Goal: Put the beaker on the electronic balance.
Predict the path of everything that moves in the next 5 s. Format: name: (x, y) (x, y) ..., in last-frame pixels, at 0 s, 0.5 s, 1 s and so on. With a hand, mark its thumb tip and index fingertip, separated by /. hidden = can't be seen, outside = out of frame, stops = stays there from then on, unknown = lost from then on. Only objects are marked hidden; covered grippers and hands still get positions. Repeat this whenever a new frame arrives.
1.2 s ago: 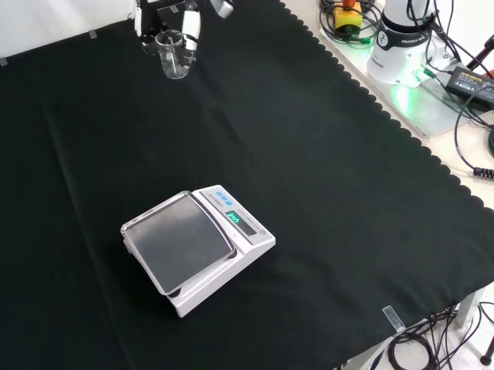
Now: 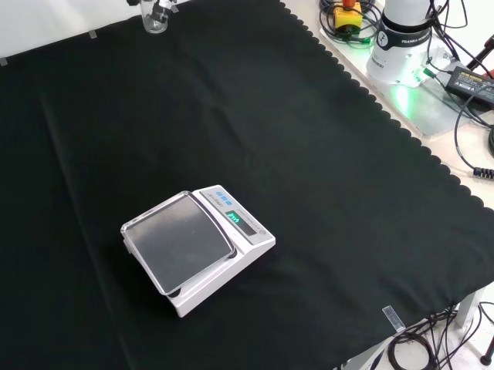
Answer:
clear glass beaker: (154, 10) (166, 79) (187, 153) (183, 175) (180, 198) (177, 217) (179, 219) (181, 221) (177, 221) (170, 220) (170, 220)
robot hand: (163, 16)/(134, 2) (181, 87)/(144, 72) (208, 164)/(164, 153) (204, 187)/(161, 179) (200, 209)/(158, 205) (197, 228)/(156, 226) (198, 229)/(157, 227) (198, 230)/(159, 228) (196, 227)/(148, 227) (193, 221)/(129, 224) (189, 206)/(120, 207)

